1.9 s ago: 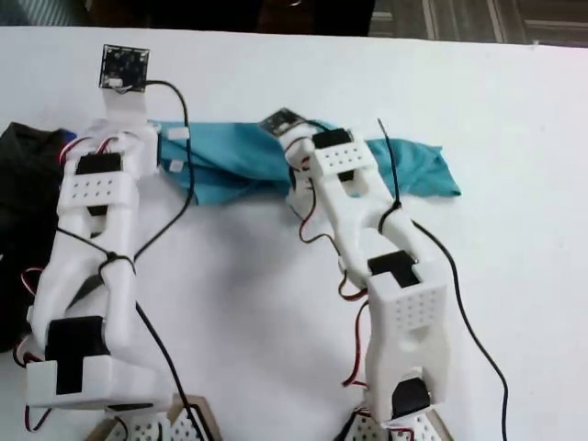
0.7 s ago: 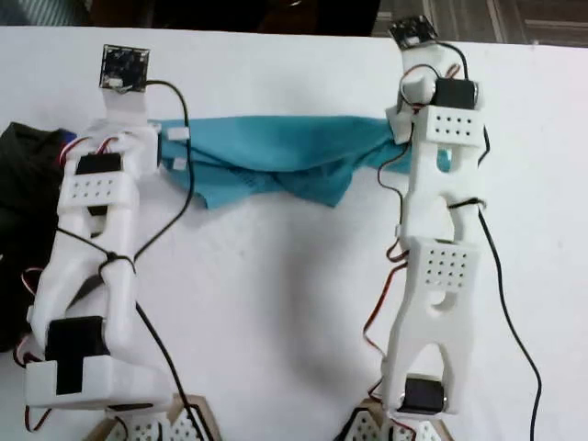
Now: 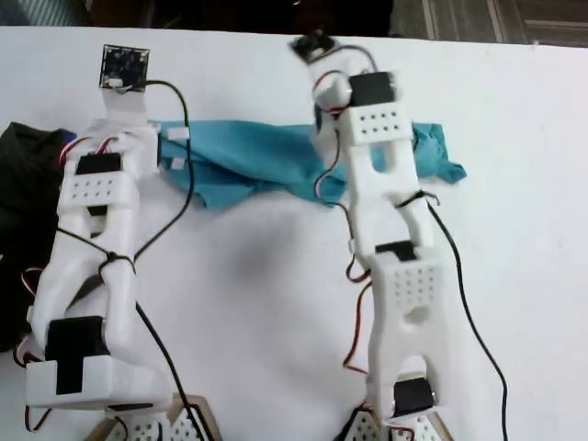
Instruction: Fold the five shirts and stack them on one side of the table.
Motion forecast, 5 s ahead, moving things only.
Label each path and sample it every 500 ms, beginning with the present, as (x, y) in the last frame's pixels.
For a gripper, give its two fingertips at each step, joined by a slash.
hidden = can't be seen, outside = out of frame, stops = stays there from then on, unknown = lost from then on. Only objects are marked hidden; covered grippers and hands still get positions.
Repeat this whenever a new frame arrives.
teal T-shirt: (288, 159) (288, 159) (288, 159) (288, 159) (291, 160) (304, 165) (316, 171) (324, 187) (326, 197) (326, 197) (328, 190)
left gripper: (134, 147)/(141, 149) (134, 147)/(141, 149) (134, 147)/(141, 149) (134, 147)/(141, 149) (135, 151)/(143, 153) (141, 169)/(151, 171) (147, 187)/(159, 189) (173, 226)/(196, 230) (195, 270)/(223, 282) (206, 294)/(228, 311) (200, 279)/(216, 292)
right gripper: (333, 152)/(347, 148) (316, 214)/(332, 202) (312, 199)/(328, 194) (323, 190)/(335, 186) (339, 182)/(348, 179) (377, 178)/(387, 175) (416, 174)/(425, 172) (438, 191)/(447, 189) (444, 204)/(453, 202) (445, 204)/(454, 202) (449, 190)/(458, 188)

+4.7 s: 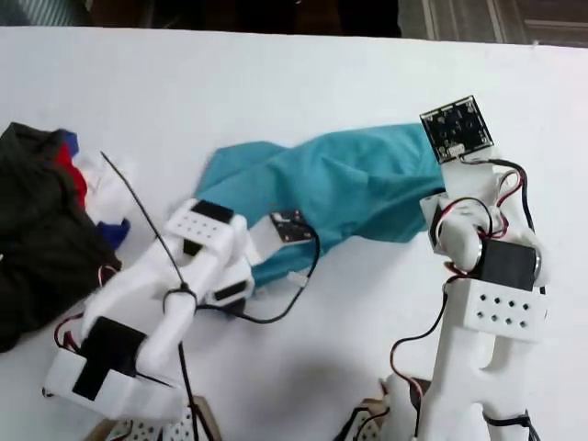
teal T-shirt: (326, 197) (329, 185) (333, 174) (337, 169) (344, 189) (351, 208) (352, 230) (348, 253) (345, 276) (334, 252) (320, 217)
left gripper: (210, 300)/(230, 316) (193, 264)/(208, 275) (176, 228)/(186, 235) (156, 199)/(162, 202) (126, 200)/(133, 203) (96, 202)/(104, 204) (76, 206)/(87, 211) (63, 213)/(77, 220) (49, 220)/(66, 230) (87, 179)/(100, 187) (136, 126)/(145, 131)
right gripper: (445, 204)/(454, 202) (451, 181)/(461, 178) (458, 157)/(469, 155) (469, 140)/(483, 136) (499, 146)/(523, 138) (529, 152)/(563, 140) (547, 171)/(581, 159) (557, 198)/(584, 190) (568, 226)/(586, 222) (533, 169)/(548, 166) (487, 91)/(500, 89)

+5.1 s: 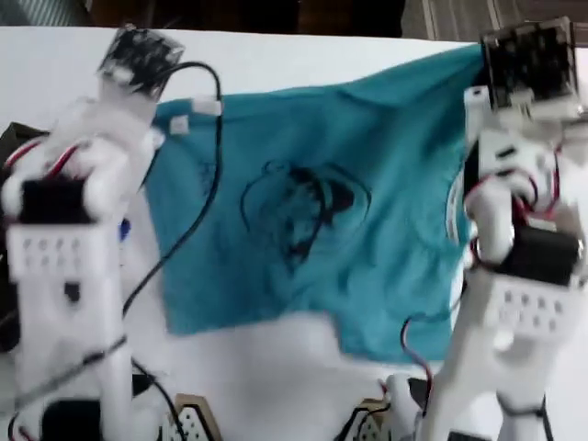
teal T-shirt: (317, 209) (318, 217) (319, 225) (320, 232) (321, 241) (321, 249) stops
left gripper: (146, 116)/(154, 119) (159, 133)/(167, 136) (172, 151)/(179, 154) (182, 174)/(189, 177) (179, 220)/(186, 224) (176, 267)/(183, 271) (176, 285)/(183, 288) (177, 295)/(184, 299) (178, 303)/(206, 318) (173, 273)/(205, 286) (181, 221)/(206, 230)
right gripper: (478, 75)/(491, 74) (457, 101)/(469, 99) (437, 127)/(447, 125) (421, 158)/(431, 156) (425, 210)/(434, 209) (428, 263)/(438, 262) (430, 287)/(439, 286) (431, 304)/(440, 301) (429, 317)/(444, 313) (433, 281)/(456, 280) (410, 219)/(432, 217)

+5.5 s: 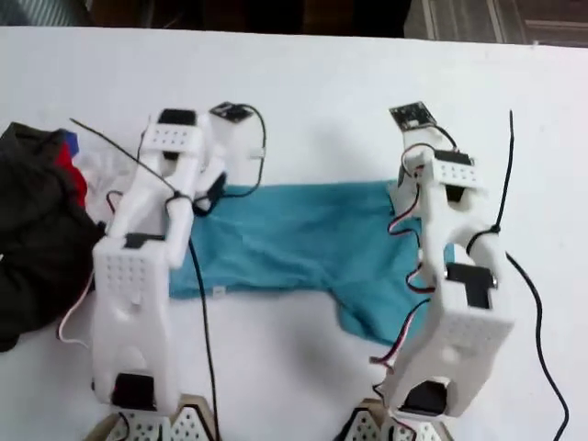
teal T-shirt: (319, 248) (316, 235) stops
left gripper: (186, 204)/(202, 213) (187, 185)/(197, 189) (171, 185)/(185, 191) (171, 235)/(185, 242) (175, 259)/(187, 266) stops
right gripper: (404, 209)/(424, 207) (424, 186)/(435, 185) (417, 207)/(433, 205) (379, 291)/(396, 285) (353, 320)/(369, 312) (352, 310)/(364, 303) (354, 296)/(363, 290) (356, 307)/(368, 301) (356, 300)/(368, 293) (355, 304)/(369, 296) (352, 317)/(365, 310)

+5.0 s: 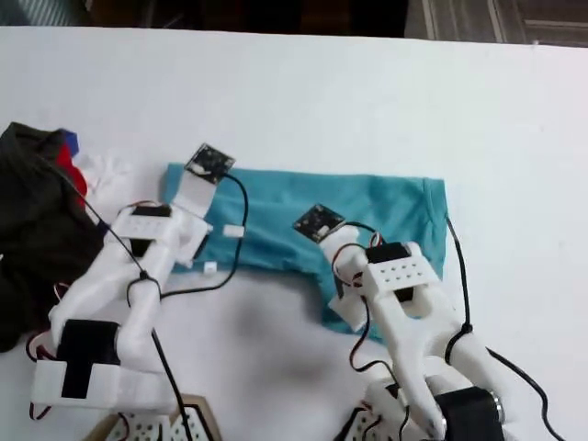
right gripper: (352, 317)/(365, 310) (360, 333)/(376, 322) (350, 335)/(366, 324) (352, 332)/(366, 322) (352, 329)/(364, 321) (349, 331)/(363, 322) (353, 326)/(366, 318) (352, 332)/(368, 322) (352, 339)/(368, 329) (352, 321)/(362, 315) (356, 307)/(364, 301)

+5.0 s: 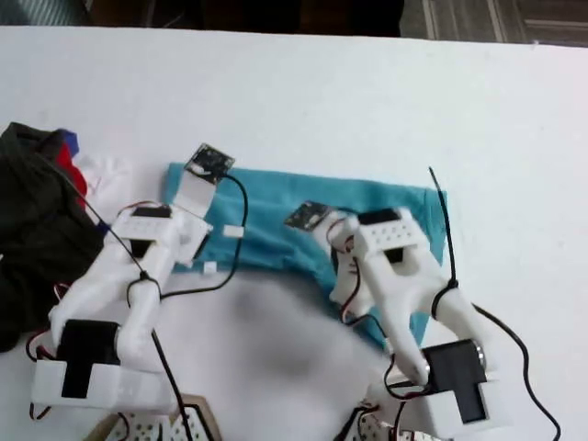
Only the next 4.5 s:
teal T-shirt: (315, 238) (308, 225) (305, 220) stops
right gripper: (356, 307)/(364, 301) (364, 240)/(372, 236) (384, 189)/(395, 183) (350, 226)/(364, 219) (335, 223)/(348, 217) (352, 218)/(364, 212) (385, 221)/(397, 217) (416, 220)/(429, 217) (435, 215)/(450, 213) (435, 250)/(450, 247)

